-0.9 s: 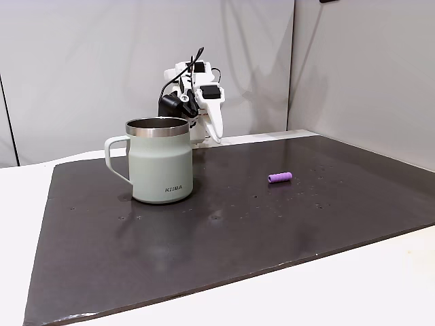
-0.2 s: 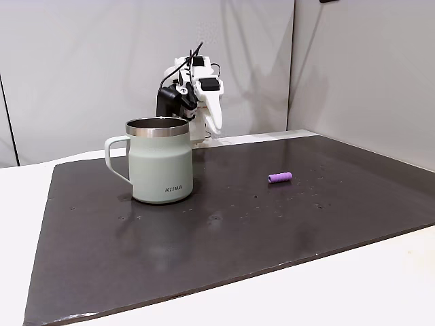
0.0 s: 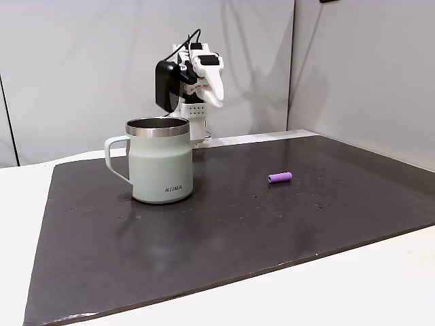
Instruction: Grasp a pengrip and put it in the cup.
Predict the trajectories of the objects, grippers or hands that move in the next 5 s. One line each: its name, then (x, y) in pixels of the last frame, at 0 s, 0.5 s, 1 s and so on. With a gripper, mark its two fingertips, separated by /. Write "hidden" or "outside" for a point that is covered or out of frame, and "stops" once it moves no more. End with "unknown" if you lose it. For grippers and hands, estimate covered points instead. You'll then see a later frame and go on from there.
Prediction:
white robot gripper: (222, 101)/(220, 107) (245, 68)/(244, 74) (285, 67)/(284, 72) (294, 108)/(292, 111) (302, 149)/(300, 150) (294, 158)/(292, 158) (283, 161)/(281, 159) (285, 165)/(275, 156) (278, 187)/(268, 171) (278, 181)/(271, 170) (277, 174)/(274, 168)

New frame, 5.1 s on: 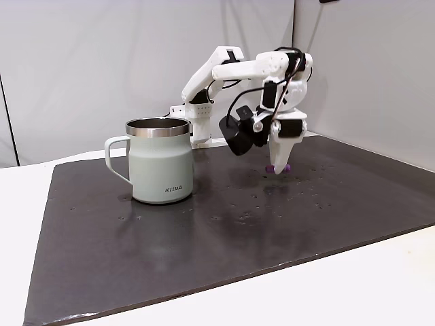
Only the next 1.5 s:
purple pen grip: (278, 168) (239, 143) (200, 117) (169, 96)
white robot gripper: (277, 173)/(275, 168) (237, 147)/(237, 142) (198, 120)/(199, 117) (166, 99)/(169, 96)

